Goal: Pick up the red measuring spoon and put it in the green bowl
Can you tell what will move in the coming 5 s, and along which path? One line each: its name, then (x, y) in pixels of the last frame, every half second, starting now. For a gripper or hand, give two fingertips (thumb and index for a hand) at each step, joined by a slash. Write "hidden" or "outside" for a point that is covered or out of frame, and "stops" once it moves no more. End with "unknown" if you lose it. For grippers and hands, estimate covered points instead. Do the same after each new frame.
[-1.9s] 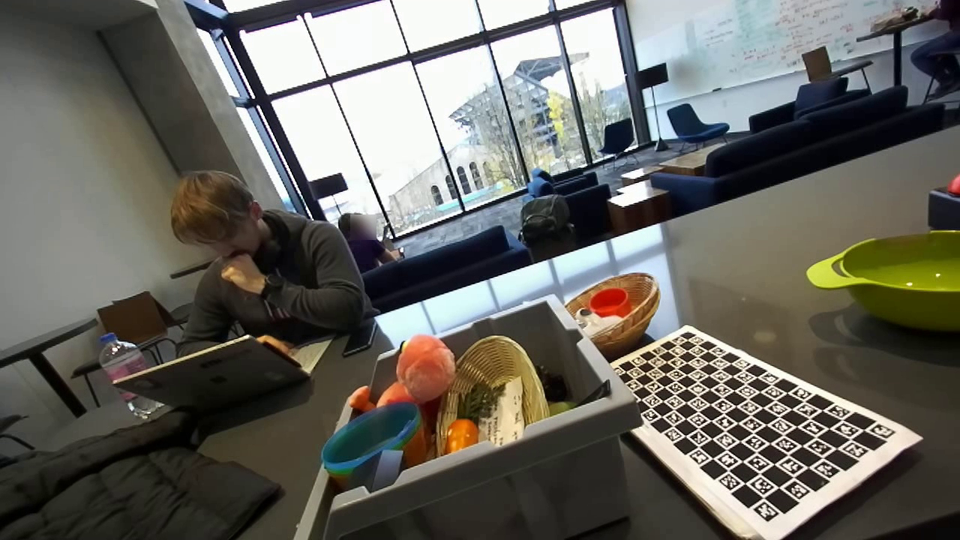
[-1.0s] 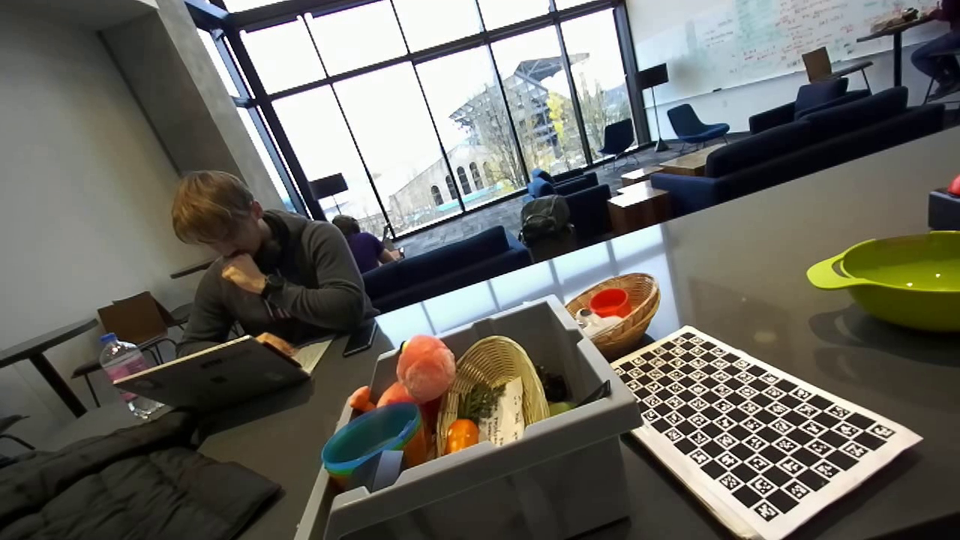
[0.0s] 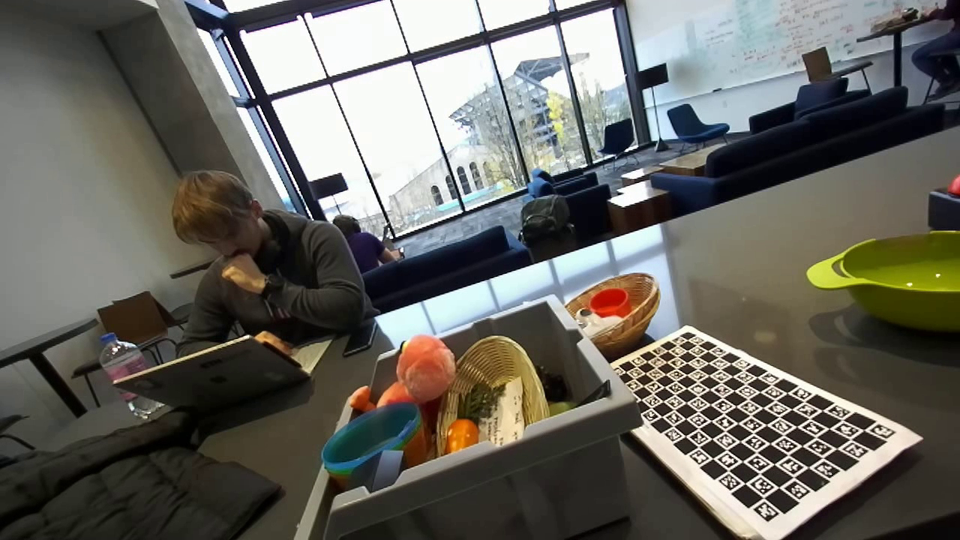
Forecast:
passer-by's hand: outside outside outside outside outside (748, 74)/(732, 89) (603, 121)/(590, 136) (470, 165)/(457, 179) (336, 208)/(322, 222) (171, 275)/(158, 286) (34, 322)/(10, 343)

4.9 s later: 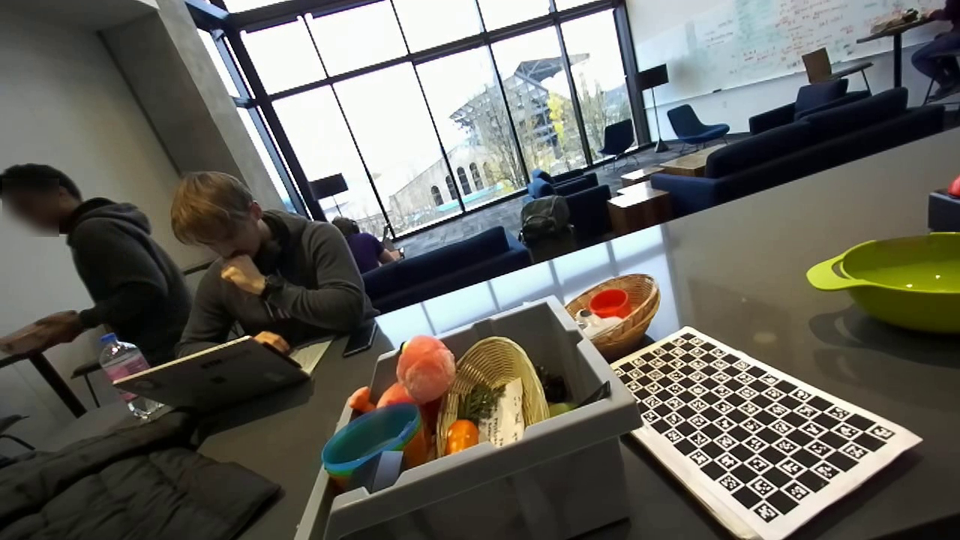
red measuring spoon: hidden hidden hidden hidden hidden (954, 177) (882, 207) (862, 212) (857, 215) (852, 225) (869, 253)
robot gripper: outside outside outside outside outside outside (890, 207)/(897, 212) (897, 206)/(902, 210) (895, 214)/(895, 219) (889, 227)/(887, 231) (907, 258)/(902, 263)
seated person's left hand (image left): (231, 261)/(222, 270) (224, 281)/(214, 292) (217, 300)/(205, 314) (226, 272)/(217, 282) (230, 262)/(223, 271) stops

